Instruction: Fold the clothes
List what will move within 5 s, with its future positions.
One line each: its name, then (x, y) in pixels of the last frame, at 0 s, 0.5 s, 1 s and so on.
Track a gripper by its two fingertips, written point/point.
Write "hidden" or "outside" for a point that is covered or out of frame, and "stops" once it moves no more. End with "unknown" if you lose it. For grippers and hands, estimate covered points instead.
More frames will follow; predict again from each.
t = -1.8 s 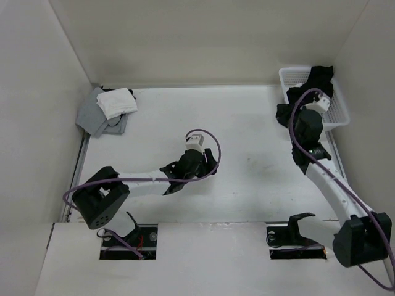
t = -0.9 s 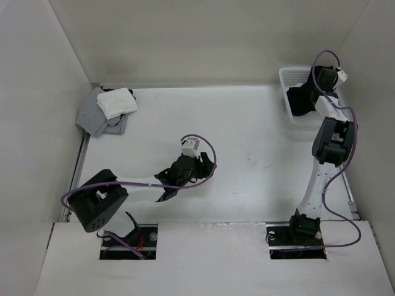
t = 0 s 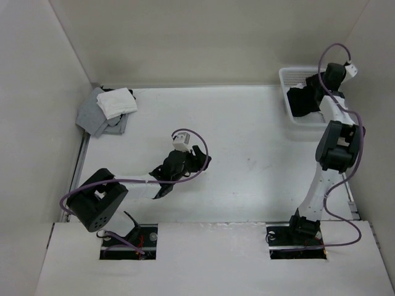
black tank top: (310, 96) (274, 115) (239, 134) (204, 153) (200, 155) (200, 155) (195, 153) (206, 174) (203, 166) (197, 157) (198, 162)
robot's left gripper: (200, 157)/(210, 157) (195, 153)/(204, 153) (170, 144)/(179, 141) (164, 159)/(173, 155) (172, 182)/(179, 181) (172, 192)/(184, 192) (176, 187)/(178, 187) (166, 139)/(168, 139) (164, 109)/(166, 110) (170, 85)/(173, 85) (163, 114)/(170, 111)
robot's right gripper: (319, 82)/(319, 82) (307, 56)/(307, 56) (268, 81)/(268, 81) (220, 97)/(223, 98) (209, 172)/(209, 172) (203, 207)/(211, 205) (202, 197)/(202, 197) (228, 155)/(228, 155) (251, 139)/(251, 139) (246, 82)/(246, 82) (233, 129)/(233, 129)

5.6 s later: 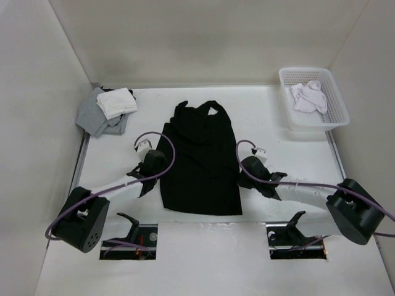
black tank top: (200, 162) (206, 146) (206, 140) (206, 137) (201, 142) (199, 144) stops
robot's left gripper: (161, 167)/(163, 166) (183, 123)/(192, 119) (169, 169)/(179, 165) (178, 158)/(179, 158) (178, 162)/(189, 159) (159, 191)/(165, 188) (169, 196)/(174, 193) (159, 175)/(161, 174) (151, 162)/(152, 161) (156, 159)/(157, 158) (159, 162)/(160, 161)
robot's right gripper: (237, 179)/(237, 179) (245, 147)/(245, 147) (244, 148)/(244, 148) (242, 147)/(242, 147) (239, 147)/(239, 147) (240, 149)/(240, 149) (240, 149)/(240, 149) (243, 149)/(243, 149) (245, 159)/(248, 161) (226, 187)/(231, 188) (223, 183)/(227, 184)

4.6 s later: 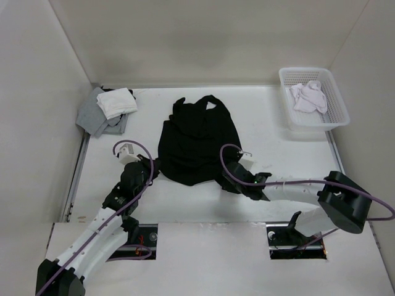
black tank top: (199, 145) (199, 145) (199, 145) (203, 137) (199, 147) (208, 110) (195, 63) (197, 141) (194, 148) (198, 135) (199, 124)
robot's left gripper: (158, 161)/(159, 160) (159, 161)/(160, 161) (150, 148)/(151, 147) (58, 96)/(58, 96) (120, 85)/(122, 84) (134, 43)/(136, 41) (129, 78)/(130, 77) (143, 166)/(144, 165) (146, 160)/(147, 159) (152, 84)/(156, 80) (150, 149)/(155, 143)
robot's right gripper: (223, 184)/(227, 185) (226, 183)/(226, 183) (240, 173)/(240, 173) (314, 90)/(314, 90) (273, 84)/(273, 84) (260, 27)/(260, 27) (260, 80)/(260, 80) (241, 193)/(241, 193) (241, 173)/(241, 173) (237, 85)/(238, 86) (239, 141)/(239, 141)

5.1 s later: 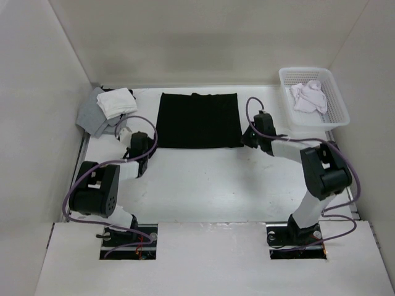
black tank top: (199, 121) (199, 121) (199, 121) (196, 138) (195, 162) (202, 165) (202, 154) (202, 161) (204, 165) (206, 164) (208, 163)
robot's left gripper: (150, 147)/(155, 140) (154, 147)/(156, 142) (156, 145)/(156, 144) (151, 130)/(151, 129) (137, 131)/(138, 130) (157, 122)/(158, 121) (154, 141)/(154, 140) (153, 162)/(154, 161) (154, 159)/(157, 156) (176, 170)/(180, 168) (166, 172)/(169, 169)
robot's right gripper: (239, 139)/(239, 139) (241, 139)/(245, 141) (241, 143)/(241, 144) (246, 133)/(246, 133) (260, 140)/(260, 140) (245, 126)/(245, 126) (251, 146)/(251, 146) (250, 176)/(250, 176) (249, 173)/(255, 178) (248, 170)/(248, 170) (261, 159)/(261, 159)

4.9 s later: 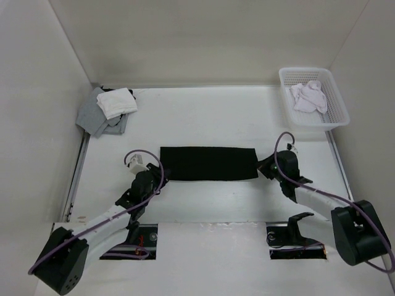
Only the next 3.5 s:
black tank top: (209, 163) (204, 163) (199, 163) (195, 163) stops
robot's left gripper: (166, 172)/(170, 169) (165, 168)/(169, 166) (161, 163)/(166, 160) (151, 160)/(155, 156) (181, 168)/(185, 166) (179, 173)/(183, 171) (161, 157)/(168, 153) (141, 167)/(150, 159)
robot's right gripper: (254, 163)/(254, 163) (249, 148)/(249, 148) (200, 149)/(200, 149) (177, 161)/(182, 160) (206, 154)/(206, 154) (206, 149)/(206, 149) (211, 127)/(214, 128) (256, 138)/(263, 142)

